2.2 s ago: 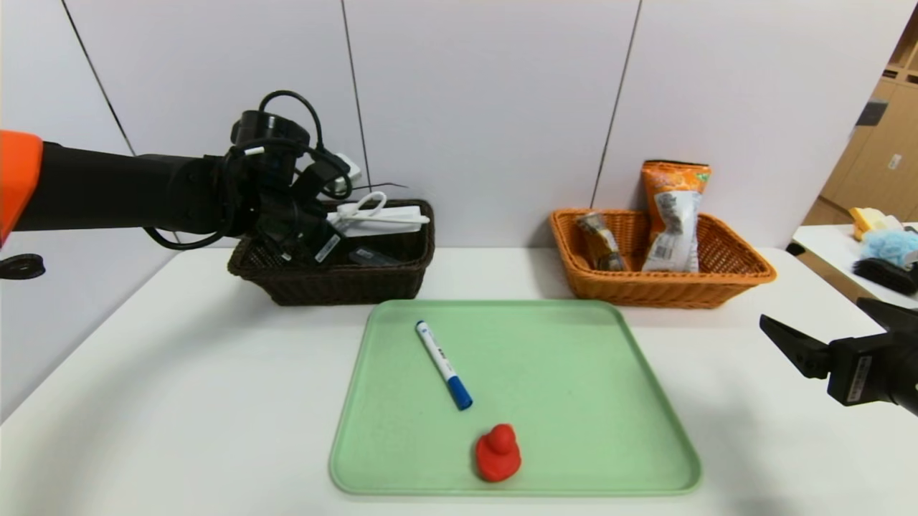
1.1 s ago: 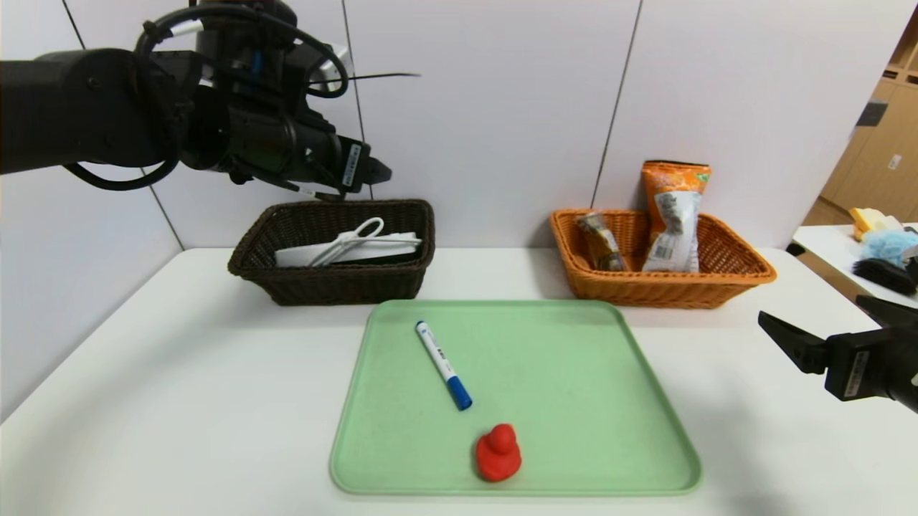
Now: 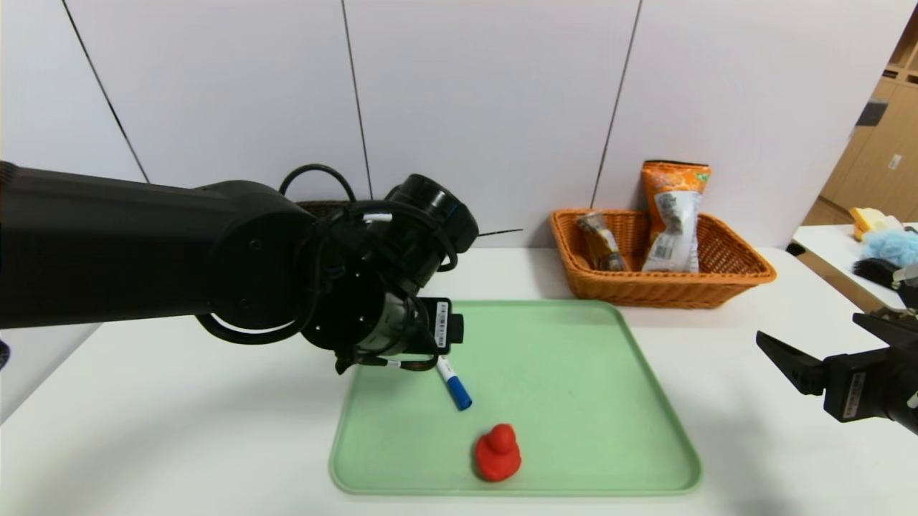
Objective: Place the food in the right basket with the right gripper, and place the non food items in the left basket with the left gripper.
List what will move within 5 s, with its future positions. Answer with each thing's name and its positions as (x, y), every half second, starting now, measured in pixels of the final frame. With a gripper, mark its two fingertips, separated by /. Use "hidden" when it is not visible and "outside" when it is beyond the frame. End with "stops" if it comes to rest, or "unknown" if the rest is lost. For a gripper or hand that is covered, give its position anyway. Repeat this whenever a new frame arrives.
blue-capped white marker: (443, 365) (443, 365) (438, 366) (433, 367) (423, 360) (379, 295) (335, 231) (304, 196) (303, 213) (301, 216) (304, 232)
robot's left gripper: (375, 331)/(451, 334) (392, 359)/(464, 356) (409, 361)/(459, 360) (429, 364)/(435, 364) (430, 338)/(436, 338) (403, 190)/(409, 193) (322, 174)/(327, 177) (305, 200)/(309, 202) (304, 211)/(309, 213) stops
robot's right gripper: (775, 344)/(870, 327) (775, 352)/(869, 335) (775, 358)/(869, 342) (775, 359)/(869, 342) (777, 357)/(871, 341) (780, 361)/(875, 346) (783, 361)/(879, 345) (787, 359)/(883, 344) (789, 349)/(886, 334) stops

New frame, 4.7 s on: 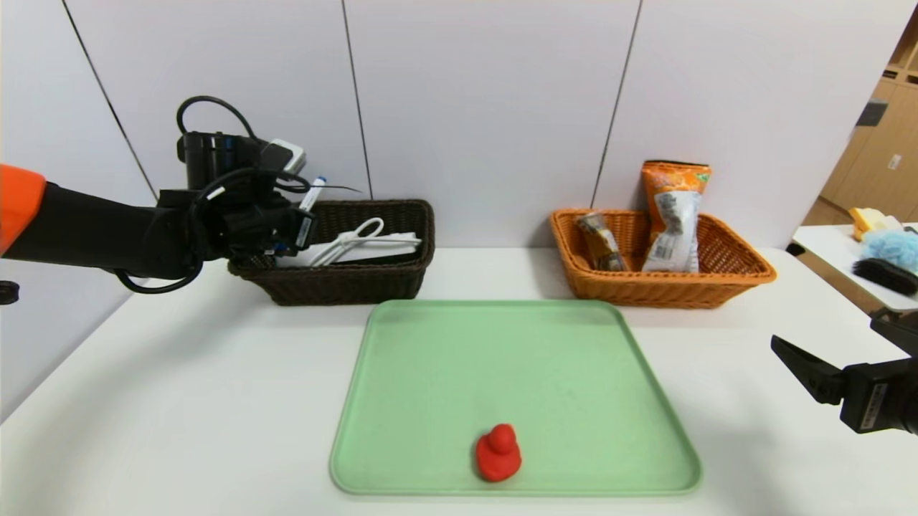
blue-capped white marker: (300, 216) (307, 244) (311, 254) hidden (311, 254) stops
robot's left gripper: (300, 215)/(305, 216) (290, 210)/(311, 218) (275, 184)/(319, 199) (304, 217)/(362, 228) (321, 286)/(385, 301) (368, 323)/(435, 354) (423, 375)/(494, 433) (459, 402)/(530, 466) (464, 418)/(532, 480) (468, 418)/(535, 480) (480, 429)/(512, 457)
robot's right gripper: (792, 349)/(890, 334) (793, 347)/(891, 333) (796, 344)/(894, 330) (800, 326)/(901, 312) (803, 311)/(904, 299) (799, 316)/(898, 303) (797, 322)/(895, 308) (790, 311)/(888, 298) (772, 289)/(867, 277) (766, 292)/(860, 279) (765, 291)/(859, 279)

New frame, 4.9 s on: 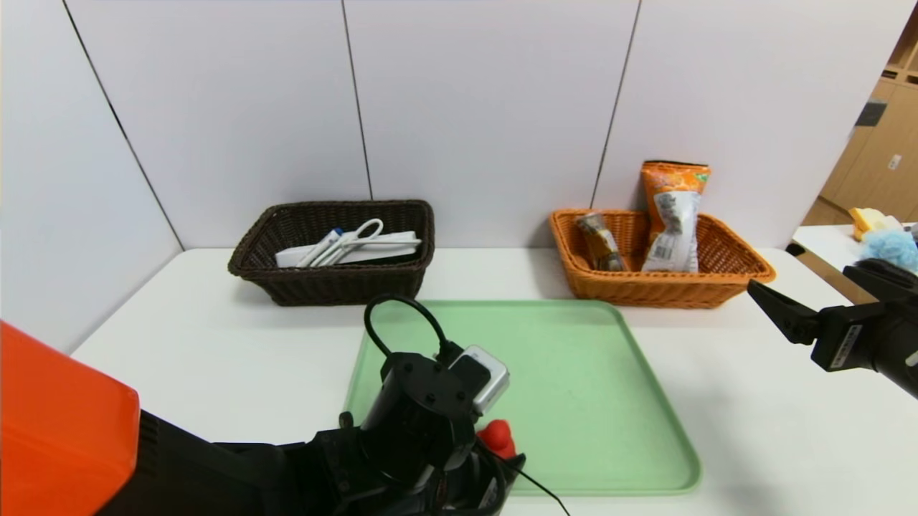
red rubber duck: (495, 449) (489, 445) (432, 364) (371, 278) (314, 207) (285, 232) (282, 255) (279, 269) stops
robot's left gripper: (477, 424)/(517, 460) (480, 433)/(508, 458) (467, 361)/(494, 380) (388, 251)/(413, 261) (305, 198)/(328, 203) (281, 230)/(302, 232) (287, 241)/(307, 243) (280, 237)/(317, 241) (271, 219)/(320, 222) (247, 188)/(306, 192) (187, 195)/(261, 199)
robot's right gripper: (766, 291)/(860, 279) (766, 291)/(860, 278) (765, 292)/(859, 279) (761, 293)/(854, 280) (760, 293)/(852, 280) (758, 295)/(850, 281) (751, 298)/(841, 284) (748, 297)/(837, 283) (742, 294)/(831, 280) (733, 291)/(820, 276) (720, 293)/(804, 276)

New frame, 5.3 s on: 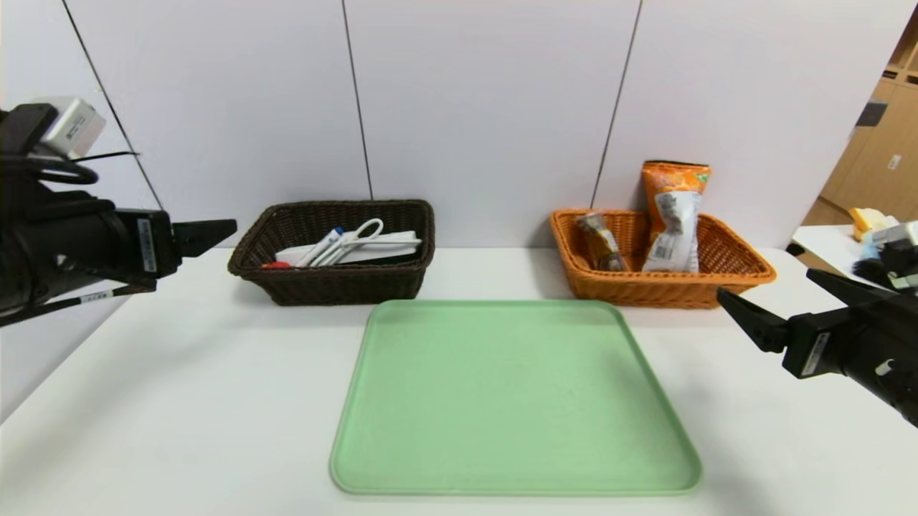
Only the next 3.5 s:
robot's left gripper: (139, 225)/(223, 228) (36, 326)/(140, 327) (9, 429)/(111, 435) (9, 472)/(106, 486) outside outside outside outside
robot's right gripper: (735, 299)/(822, 282) (794, 350)/(889, 333) (866, 408)/outside outside outside stops

